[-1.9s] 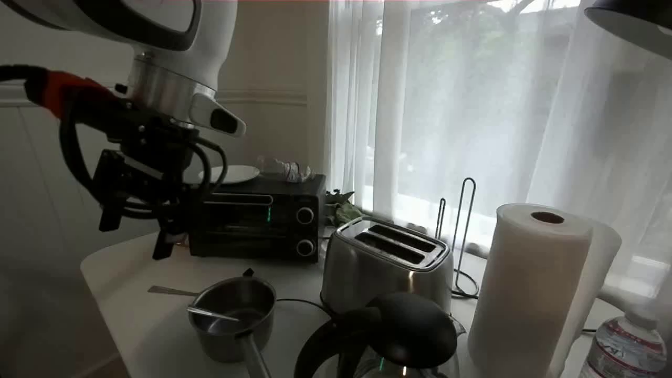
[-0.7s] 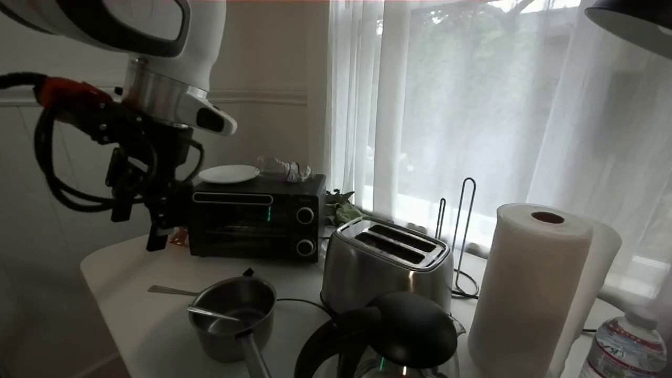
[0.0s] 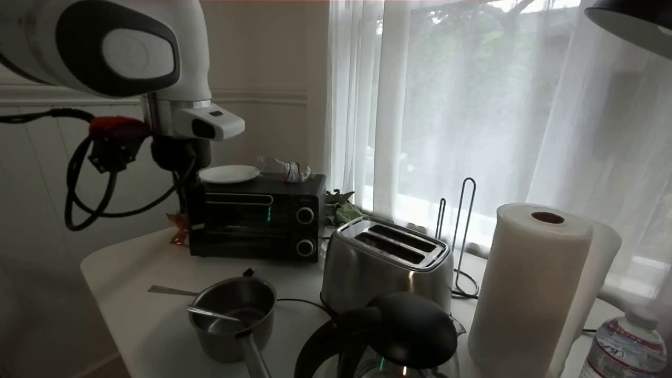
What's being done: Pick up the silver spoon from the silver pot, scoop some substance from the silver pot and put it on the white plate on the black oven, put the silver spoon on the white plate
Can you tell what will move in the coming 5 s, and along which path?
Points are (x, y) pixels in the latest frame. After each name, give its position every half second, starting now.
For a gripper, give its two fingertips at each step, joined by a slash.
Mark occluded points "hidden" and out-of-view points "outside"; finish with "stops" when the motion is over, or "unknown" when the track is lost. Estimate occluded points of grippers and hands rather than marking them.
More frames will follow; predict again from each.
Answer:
gripper: (198, 237)/(188, 213) (212, 257)/(210, 236) (225, 277)/(220, 254) (226, 280)/(222, 256) (224, 302)/(223, 276) (218, 316)/(221, 286) (218, 326)/(225, 294) (216, 325)/(221, 306) (214, 327)/(217, 316) (215, 323)/(216, 318) (217, 309)/(218, 305)

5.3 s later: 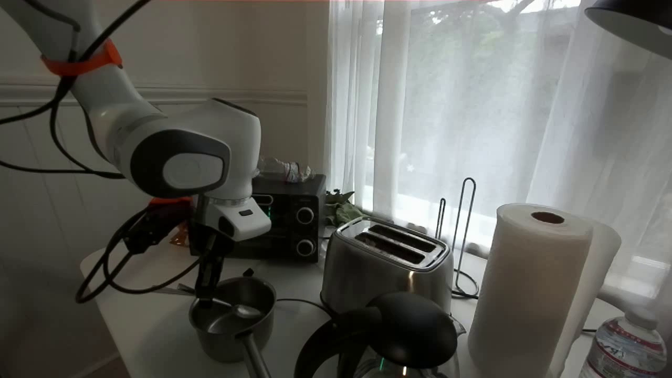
silver spoon: (222, 301) (209, 296) (198, 292) (189, 288) (200, 296) (210, 301) (219, 302) (227, 306) (230, 307) (234, 300) (238, 293)
gripper: (205, 306)/(207, 301) (180, 304)/(182, 299) (169, 293)/(172, 288) (171, 288)/(174, 283) (182, 296)/(185, 291) (194, 302)/(197, 297) (202, 304)/(204, 299) (214, 311)/(215, 306) (218, 314)/(219, 309) (218, 312)/(218, 307) (225, 301)/(225, 296)

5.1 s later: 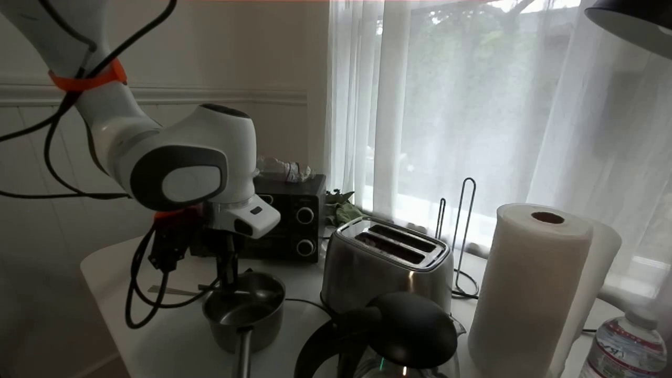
silver spoon: (238, 292) (243, 277) (235, 255) (202, 212) (174, 188) (150, 177) (141, 166) (155, 155) (178, 150) (196, 157) (206, 164)
gripper: (226, 299)/(226, 294) (233, 285)/(232, 281) (229, 264)/(228, 261) (198, 219)/(196, 217) (145, 184)/(142, 182) (135, 180)/(131, 178) (136, 176)/(132, 174) (145, 159)/(141, 159) (177, 154)/(174, 153) (193, 163)/(190, 163) (208, 169)/(205, 168)

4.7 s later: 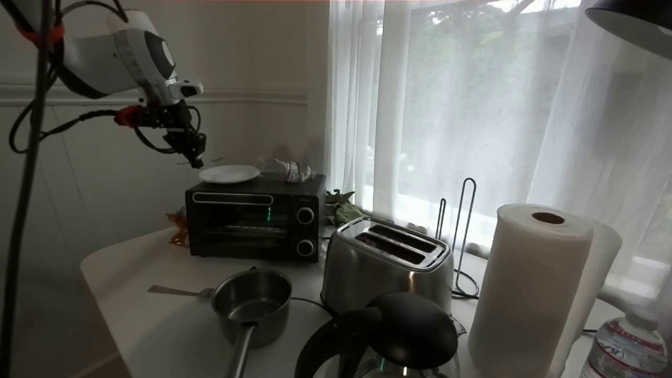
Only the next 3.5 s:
silver spoon: (202, 162) (209, 166) (216, 170) (219, 173) stops
gripper: (200, 166)/(196, 166) (214, 171)/(211, 171) (217, 176)/(214, 175) (217, 177)/(211, 176) (218, 171)/(206, 170) (204, 146)/(183, 147) (173, 136)/(146, 136) (162, 134)/(131, 133)

